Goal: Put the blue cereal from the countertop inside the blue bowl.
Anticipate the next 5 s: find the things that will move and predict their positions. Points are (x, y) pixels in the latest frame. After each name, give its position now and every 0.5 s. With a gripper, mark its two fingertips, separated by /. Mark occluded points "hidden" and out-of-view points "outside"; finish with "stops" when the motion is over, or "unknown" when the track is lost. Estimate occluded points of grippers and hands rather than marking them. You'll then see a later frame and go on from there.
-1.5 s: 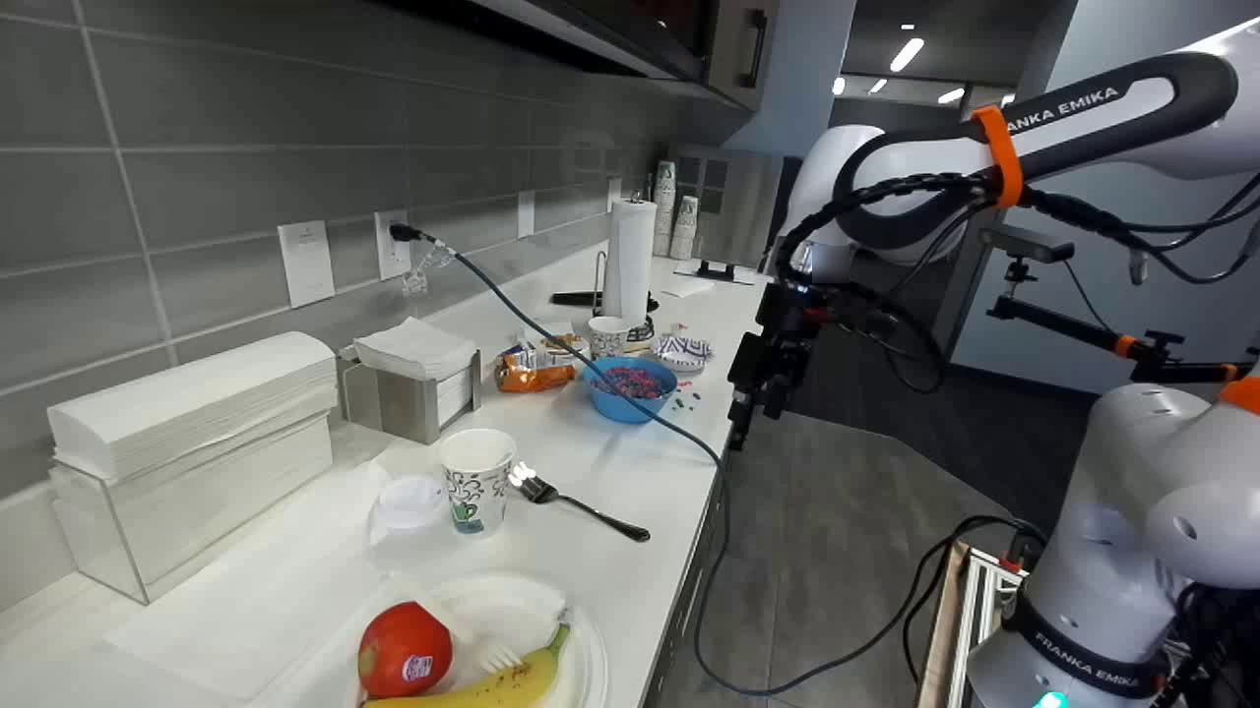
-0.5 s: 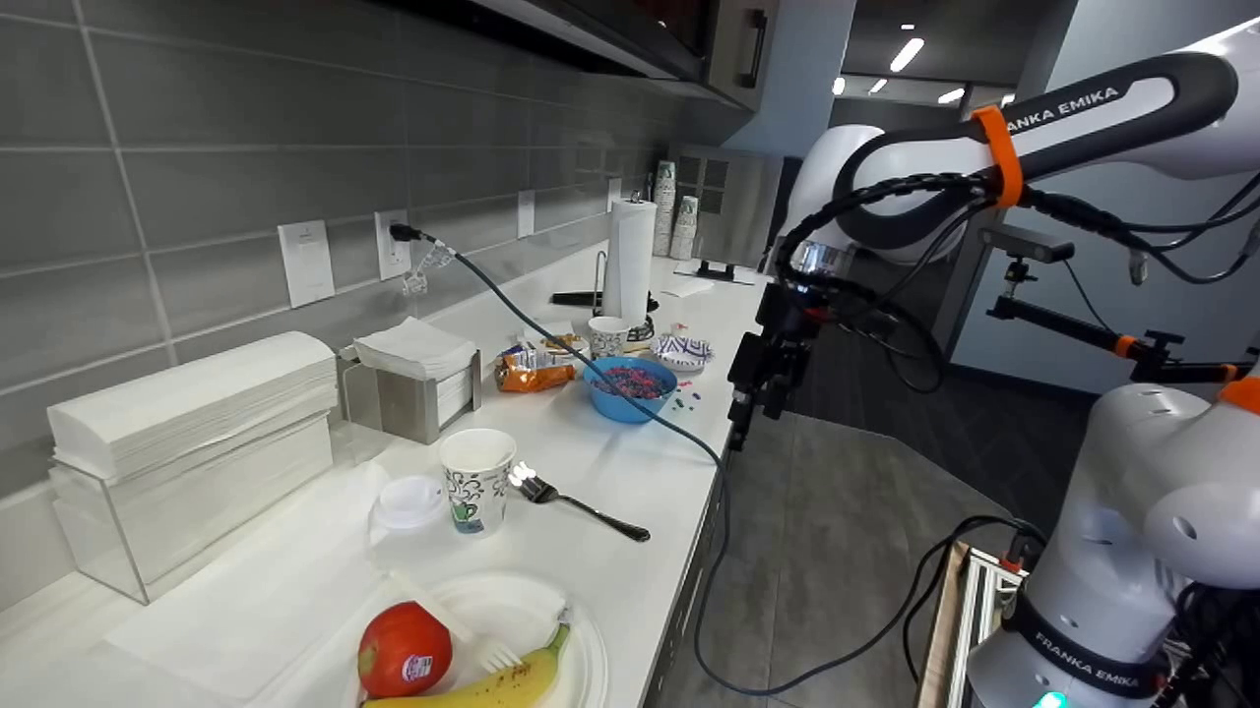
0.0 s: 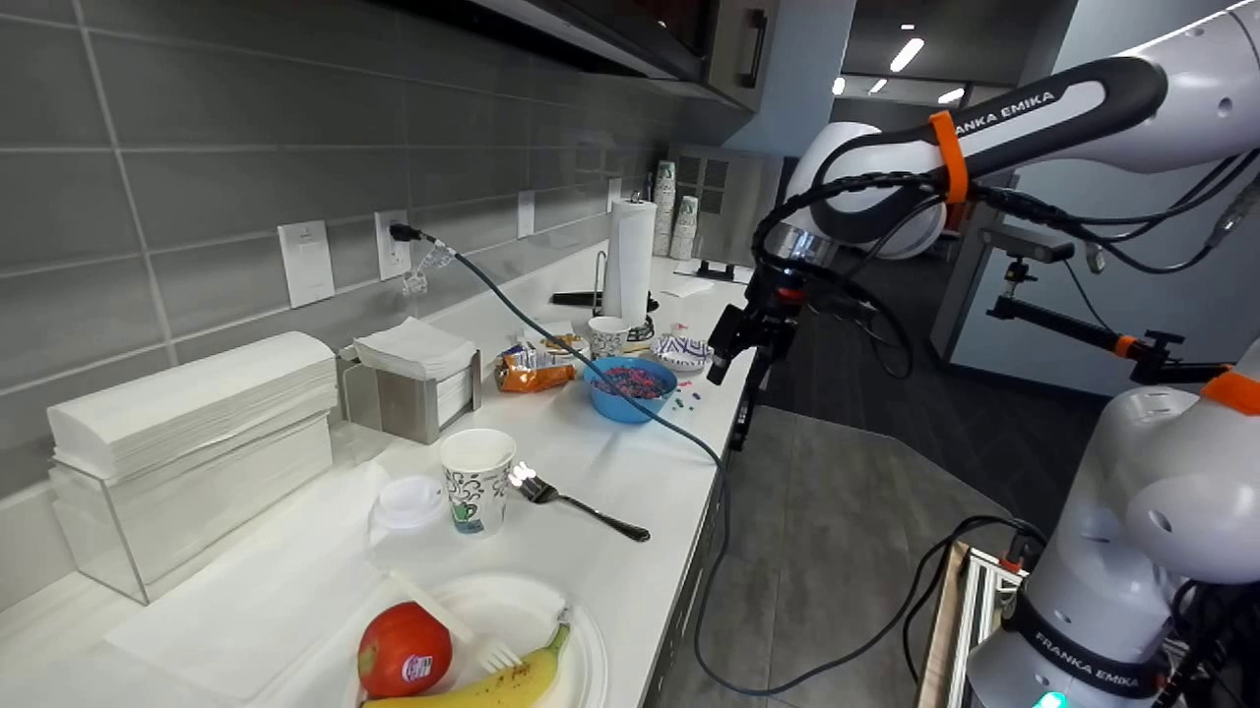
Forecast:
gripper: (750, 384)/(715, 384) (748, 366)/(715, 373) (730, 367)/(701, 374) (728, 370)/(703, 380) (723, 380)/(712, 395) (714, 387)/(707, 404) (699, 399)/(694, 410) (694, 404)/(691, 411) (693, 405)/(693, 407) (676, 370)/(676, 370) (677, 354)/(677, 354)

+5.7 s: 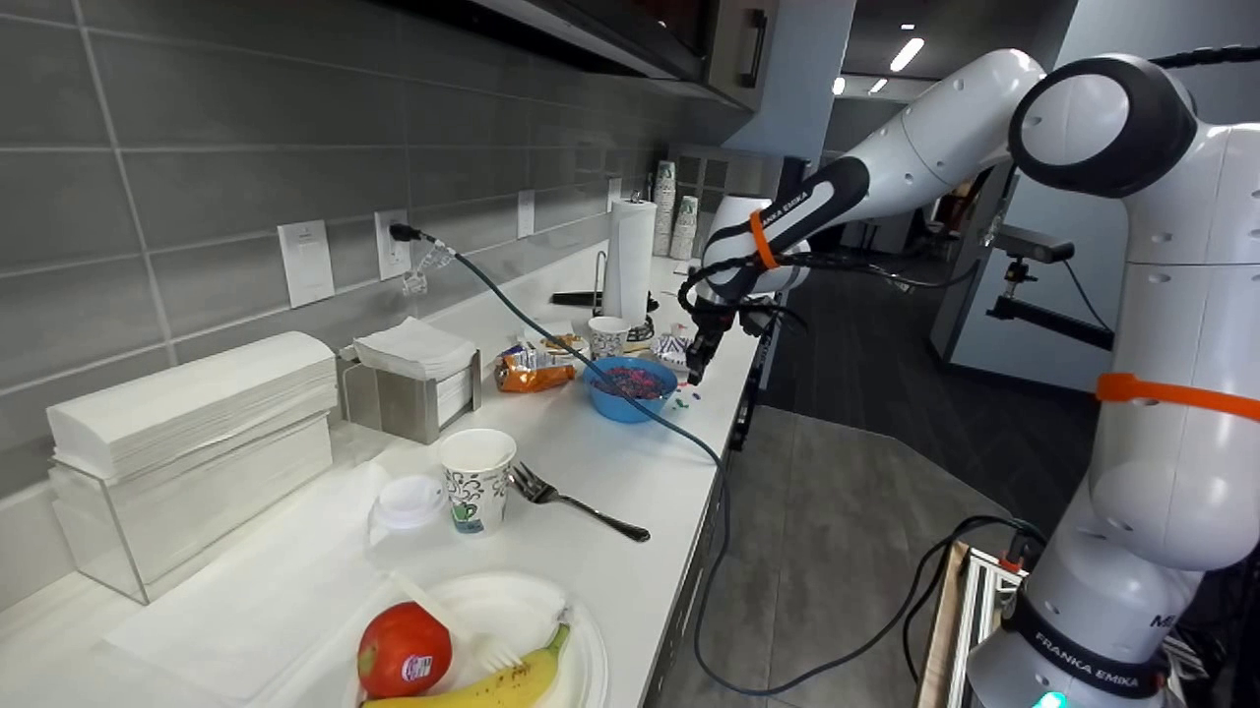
blue cereal piece: (685, 405) (685, 405) (685, 405) (685, 405) (683, 403) (681, 401) (678, 374) (657, 358) (643, 372) (642, 384) (642, 384)
gripper: (696, 381)/(694, 383) (699, 395)/(692, 405) (690, 405)/(686, 411) (687, 404)/(685, 409) (689, 403)/(688, 405) (685, 399)/(684, 401) (685, 369)/(683, 371) (656, 358)/(654, 360) (659, 351)/(648, 364) (706, 341)/(690, 361) (721, 368)/(710, 386)

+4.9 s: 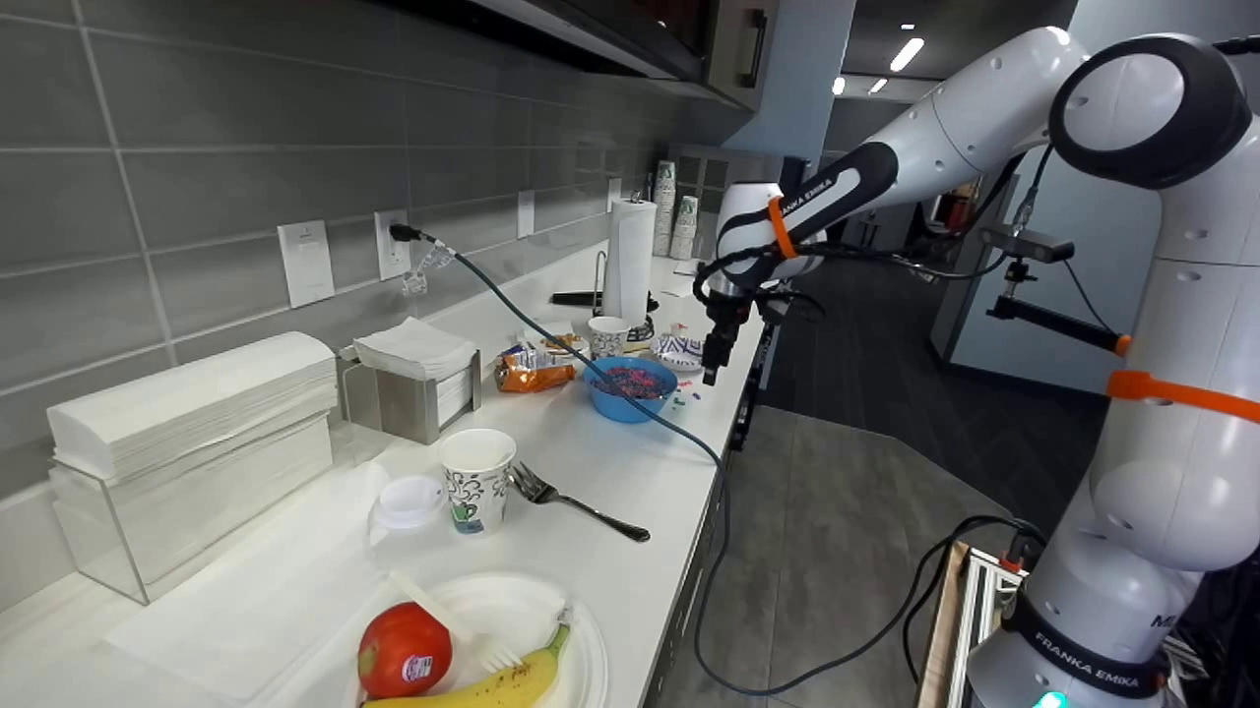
blue cereal piece: (679, 403) (679, 403) (679, 403) (679, 403) (679, 403) (679, 399) (678, 384) (666, 355) (653, 367) (649, 379) (648, 385)
gripper: (722, 365)/(710, 383) (707, 386)/(702, 393) (690, 392)/(686, 399) (685, 398)/(682, 403) (685, 400)/(683, 403) (684, 400)/(683, 402) (682, 384)/(681, 385) (669, 347)/(668, 349) (656, 366)/(654, 369) (661, 357)/(652, 370) (711, 327)/(689, 344)

